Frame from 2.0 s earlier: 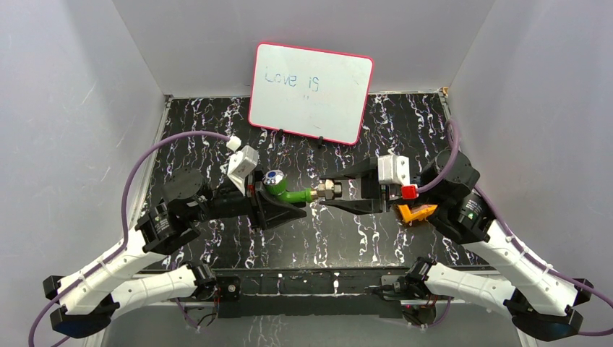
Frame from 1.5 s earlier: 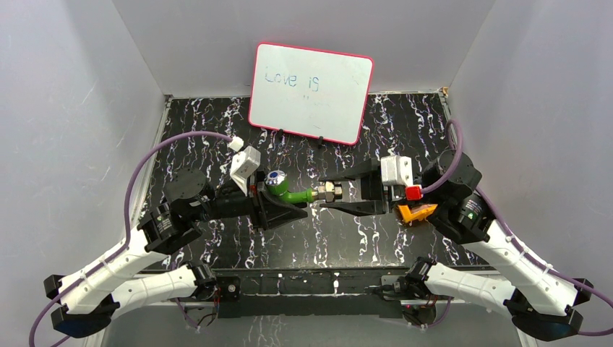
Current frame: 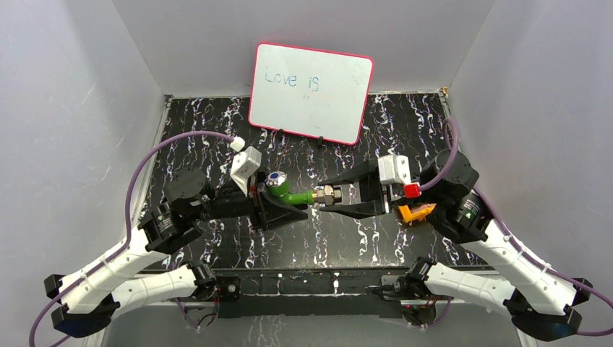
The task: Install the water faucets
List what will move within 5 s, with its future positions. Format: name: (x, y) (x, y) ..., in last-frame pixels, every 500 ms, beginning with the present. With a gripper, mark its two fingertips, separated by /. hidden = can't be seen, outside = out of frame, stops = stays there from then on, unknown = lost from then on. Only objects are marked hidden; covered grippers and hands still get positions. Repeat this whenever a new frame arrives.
robot's left gripper: (309, 207)/(309, 214) (312, 209)/(312, 216) (311, 206)/(312, 213) (310, 207)/(311, 214) (307, 198)/(308, 206) (304, 191)/(306, 199) (301, 189)/(303, 198) (300, 190)/(302, 198) (301, 180)/(303, 188) (301, 181)/(304, 189) (302, 186)/(305, 194)
robot's right gripper: (319, 206)/(317, 185) (320, 206)/(319, 186) (318, 201)/(318, 184) (316, 200)/(316, 189) (312, 190)/(314, 186) (309, 184)/(311, 185) (308, 186)/(311, 188) (309, 187)/(312, 191) (310, 180)/(313, 187) stops

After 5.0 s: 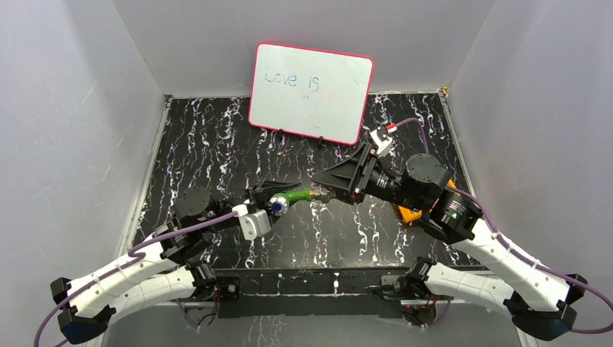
green faucet with chrome knob: (289, 199) (286, 199) (285, 186) (287, 191) (289, 192) (291, 192) (292, 193) (290, 193) (288, 193) (287, 193) (284, 190)
silver hex nut fitting: (323, 195) (321, 194) (321, 182) (327, 192) (329, 194) (332, 195) (332, 195) (330, 194) (329, 191) (327, 187) (325, 183)
robot's left gripper: (302, 186)/(305, 194) (300, 188)/(302, 197) (299, 189)/(302, 196) (308, 206)/(309, 212) (309, 205)/(310, 211) (312, 207)/(313, 213) (313, 209)/(314, 215) (311, 205)/(312, 212) (306, 192)/(308, 201) (305, 182)/(307, 190) (305, 183)/(308, 191)
robot's right gripper: (312, 175)/(316, 184) (320, 168)/(328, 174) (338, 184)/(351, 152) (331, 207)/(333, 164) (329, 211)/(328, 173) (327, 207)/(326, 180) (327, 207)/(326, 186) (323, 203)/(323, 185) (317, 194)/(319, 182) (315, 182)/(320, 178) (312, 176)/(322, 168)

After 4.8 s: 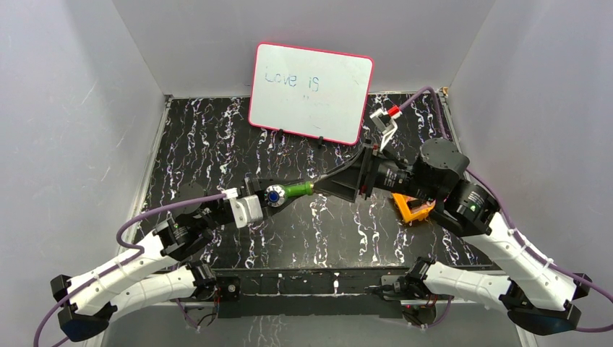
green faucet with chrome knob: (286, 193) (282, 186) (279, 182) (287, 190) (289, 191) (290, 192) (291, 193) (287, 194) (286, 193) stops
robot's left gripper: (305, 181)/(307, 190) (304, 184)/(307, 193) (299, 188)/(301, 195) (307, 203)/(308, 210) (310, 204)/(311, 211) (311, 204)/(312, 211) (311, 203)/(312, 210) (307, 196)/(308, 204) (304, 184)/(306, 193) (305, 184)/(307, 193) (306, 192)/(308, 200)
robot's right gripper: (313, 182)/(320, 176) (329, 177)/(337, 158) (332, 199)/(338, 159) (329, 209)/(330, 168) (326, 212)/(324, 176) (325, 207)/(324, 183) (325, 207)/(324, 186) (320, 204)/(320, 187) (316, 192)/(318, 185) (320, 189)/(322, 176) (347, 203)/(350, 168)

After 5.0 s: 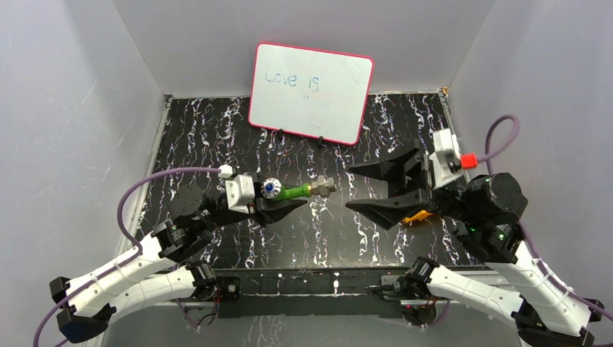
green faucet with chrome knob: (284, 190) (291, 192) (298, 194) (299, 195) (300, 195) (299, 194) (292, 191) (283, 191) (275, 193) (280, 197) (281, 194)
silver hex nut fitting: (324, 186) (331, 193) (337, 198) (338, 199) (338, 198) (338, 198) (333, 193) (324, 187) (315, 180) (319, 192) (320, 193)
robot's left gripper: (305, 190)/(307, 198) (312, 203)/(313, 209) (318, 209)/(318, 215) (318, 210)/(319, 216) (319, 210)/(319, 216) (320, 212)/(320, 217) (313, 202)/(313, 209) (300, 187)/(302, 196) (296, 180)/(299, 189) (301, 183)/(303, 192) (296, 188)/(299, 196)
robot's right gripper: (344, 199)/(347, 167) (347, 215)/(348, 176) (337, 218)/(336, 180) (334, 216)/(334, 181) (332, 210)/(331, 186) (331, 210)/(331, 189) (323, 204)/(324, 184) (309, 193)/(310, 180) (305, 188)/(306, 183) (304, 187)/(309, 175) (331, 194)/(335, 159)

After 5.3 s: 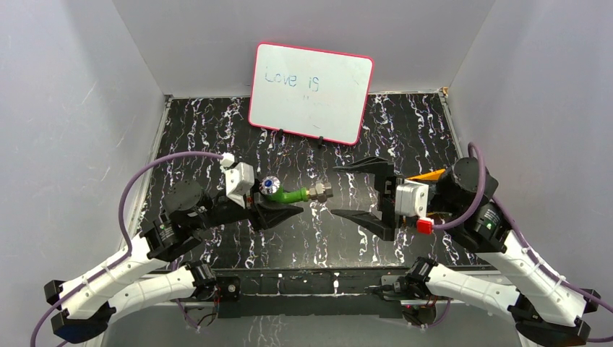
robot's left gripper: (302, 199)/(304, 206) (306, 203)/(307, 209) (306, 204)/(307, 211) (305, 204)/(306, 211) (304, 194)/(305, 203) (299, 181)/(301, 189) (297, 178)/(300, 187) (299, 185)/(301, 194) (305, 195)/(307, 202) (308, 202)/(310, 208) (309, 203)/(311, 209)
robot's right gripper: (329, 209)/(331, 169) (323, 210)/(321, 174) (321, 207)/(318, 183) (318, 206)/(316, 185) (314, 201)/(313, 182) (308, 189)/(309, 179) (309, 183)/(311, 179) (323, 184)/(327, 158) (333, 204)/(338, 161) (331, 209)/(331, 171) (328, 208)/(326, 174)

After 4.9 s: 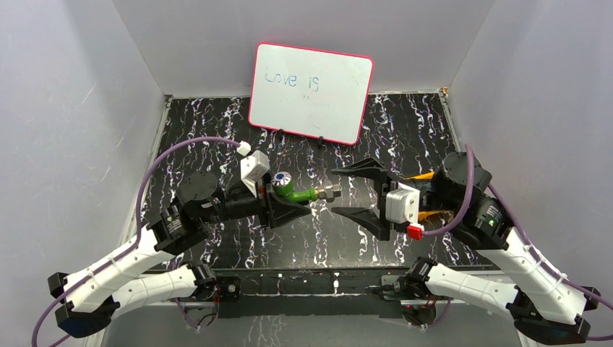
silver hex nut fitting: (329, 193) (329, 192) (329, 193) (329, 194) (328, 190) (326, 186) (324, 181) (325, 182) (326, 182) stops
robot's left gripper: (309, 203)/(311, 209) (309, 203)/(311, 209) (309, 204)/(311, 209) (310, 205)/(311, 211) (309, 198)/(310, 206) (303, 184)/(305, 193) (303, 179)/(305, 188) (303, 178)/(305, 187) (304, 185)/(306, 192) (307, 195)/(309, 201) (309, 196)/(310, 202)
robot's right gripper: (329, 208)/(329, 173) (325, 208)/(323, 177) (324, 202)/(322, 181) (323, 204)/(322, 183) (319, 204)/(320, 184) (312, 197)/(314, 183) (313, 196)/(314, 180) (328, 196)/(329, 166) (332, 196)/(338, 157) (331, 204)/(333, 165) (325, 202)/(326, 169)

